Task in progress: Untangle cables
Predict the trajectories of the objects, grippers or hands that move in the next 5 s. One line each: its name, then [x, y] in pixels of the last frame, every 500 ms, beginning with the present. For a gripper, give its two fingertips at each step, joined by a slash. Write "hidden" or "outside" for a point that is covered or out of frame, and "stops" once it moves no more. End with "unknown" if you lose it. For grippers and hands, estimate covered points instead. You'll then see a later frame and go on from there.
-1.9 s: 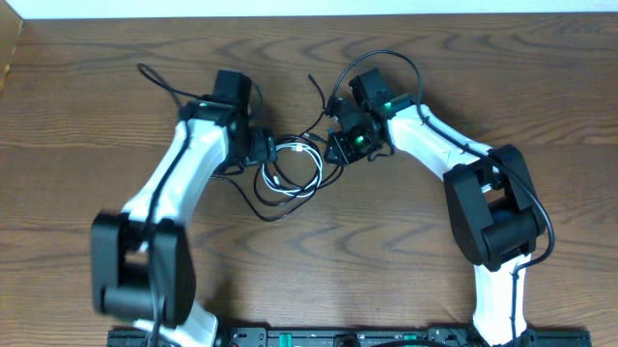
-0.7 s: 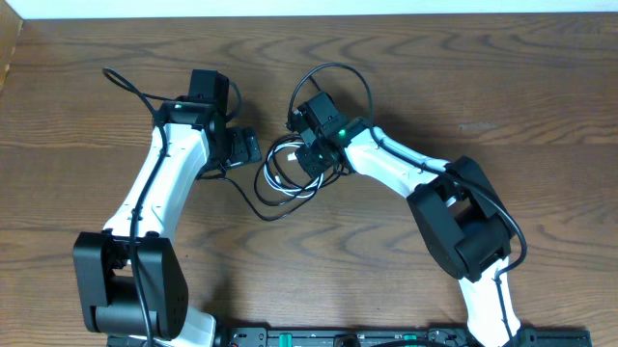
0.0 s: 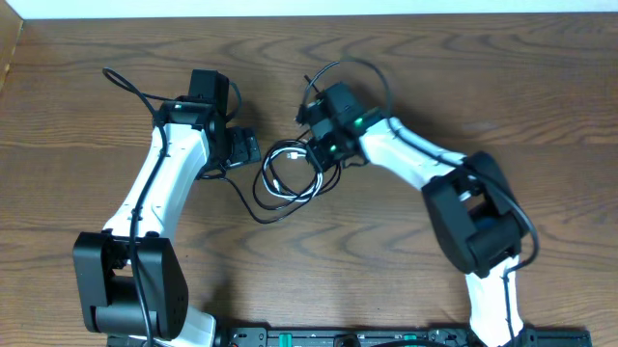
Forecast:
white cable: [293, 174] [296, 170] [300, 159] [302, 160] [308, 169] [309, 172] [308, 174] [308, 175] [307, 175] [306, 166] [322, 160]
robot's right gripper: [309, 156]/[309, 156] [299, 151]/[299, 151] [295, 130]/[295, 130] [294, 139]/[294, 139] [308, 186]/[308, 186] [307, 189]/[311, 189] [304, 184]/[307, 183] [304, 188]/[307, 186] [287, 203]/[287, 203] [281, 163]/[281, 163] [291, 157]/[291, 157]

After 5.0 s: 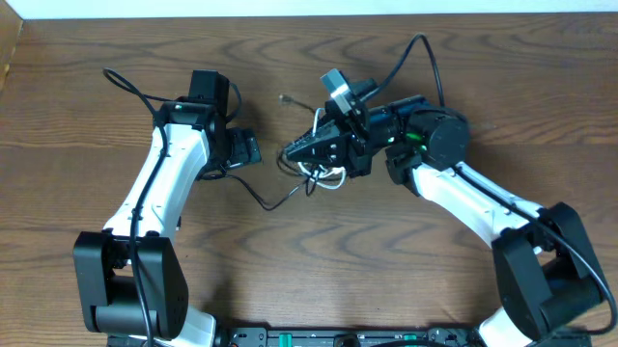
white cable: [322, 160] [324, 151] [327, 142] [330, 133] [333, 123] [337, 124] [338, 125] [338, 125] [338, 127] stops
black cable: [295, 164] [300, 169] [305, 174] [309, 178] stops
robot's right gripper: [291, 157]/[291, 157] [291, 131]/[291, 131] [278, 79]/[278, 79] [286, 72]/[286, 72] [292, 47]/[292, 47] [311, 63]/[311, 63] [316, 60]/[316, 60] [318, 60]/[318, 60] [319, 66]/[319, 66] [318, 75]/[318, 75] [315, 85]/[315, 85]

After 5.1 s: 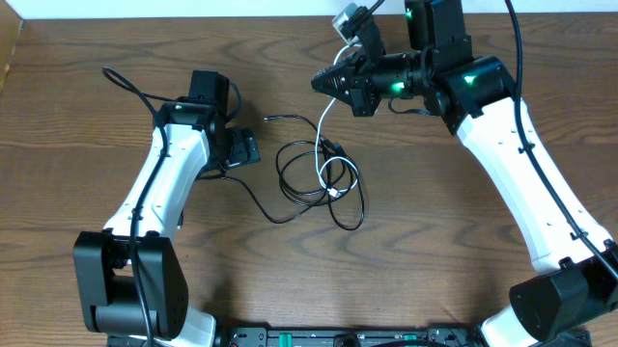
white cable: [336, 131] [336, 133] [333, 136] [329, 138] [326, 140] [332, 135] [332, 136] [355, 116] [378, 95] [409, 73] [425, 83]
black cable: [311, 178] [311, 178] [311, 178] [311, 178] [311, 178] [311, 178] [311, 178] [299, 178] [287, 177] stops
robot's left gripper: [204, 166]/[248, 155] [236, 161]/[254, 154] [270, 159]/[296, 150] [278, 155]/[304, 146] [279, 155]/[299, 148] [275, 184]/[297, 175] [283, 195]/[293, 192] [255, 201]/[256, 200] [236, 202]/[238, 202] stops
robot's right gripper: [315, 84]/[315, 84] [317, 92]/[317, 92] [308, 103]/[308, 103] [287, 118]/[287, 118] [289, 114]/[289, 114] [309, 101]/[309, 101] [311, 103]/[311, 103] [356, 85]/[356, 85] [438, 32]/[438, 32] [505, 9]/[505, 9] outside

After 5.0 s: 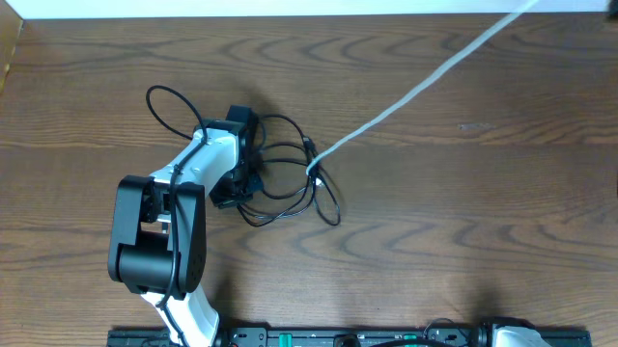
white cable: [425, 83] [440, 90] [396, 81] [517, 92] [488, 87] [466, 78] [476, 87] [471, 116] [472, 133] [472, 143] [463, 147]
black cable: [288, 178] [299, 180] [305, 180] stops
robot's left gripper: [236, 202]/[237, 202] [233, 195]/[256, 186] [266, 184]/[292, 174] [276, 187]/[301, 178] [272, 186]/[308, 175] stops
robot's right gripper: outside outside outside outside outside outside [538, 27]/[538, 27] [530, 69]/[530, 69] [521, 86]/[521, 86] [516, 102]/[516, 102] [470, 104]/[470, 104]

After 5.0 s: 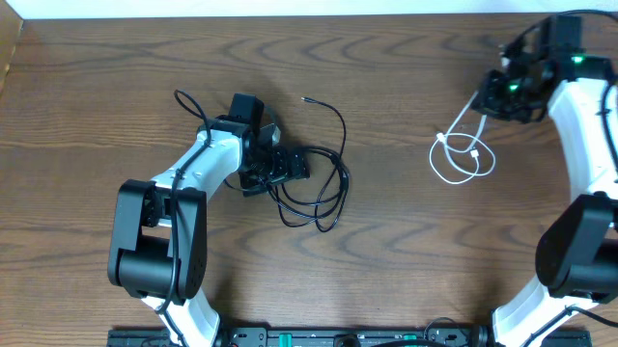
white cable: [463, 147] [450, 148] [436, 150] [423, 151] [413, 151] [411, 149] [444, 138] [497, 123] [526, 125] [527, 127] [527, 130]
robot's right gripper: [470, 104]/[470, 104] [428, 106]/[428, 106] [421, 107]/[464, 115] [441, 128]/[488, 136] [411, 160]/[452, 168] [428, 154]/[428, 154] [455, 134]/[455, 134] [522, 125]/[522, 125] [547, 137]/[547, 137] [528, 133]/[565, 148] [544, 92]/[573, 104]

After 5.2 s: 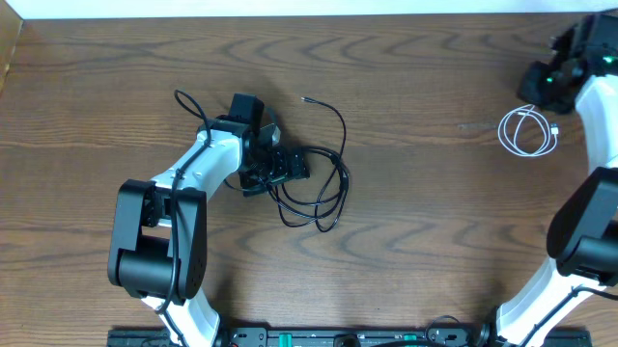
black cable: [310, 180] [310, 180] [310, 180] [308, 180] [307, 180] [306, 177] [298, 162] [290, 146] stops
robot's left gripper: [272, 186]/[308, 175] [272, 186]/[308, 175] [272, 186]/[308, 175] [271, 183]/[307, 172] [271, 183]/[307, 172] [271, 183]/[307, 172] [258, 184]/[296, 175] [245, 187]/[285, 177] stops
robot's right gripper: [524, 90]/[526, 91] [437, 108]/[440, 108] [370, 172]/[377, 173] [327, 205]/[339, 205] [325, 214]/[337, 213] [319, 205]/[322, 205] [313, 160]/[313, 160] [325, 152]/[333, 151] [309, 168]/[311, 168] [300, 173]/[303, 173] [293, 167]/[294, 167]

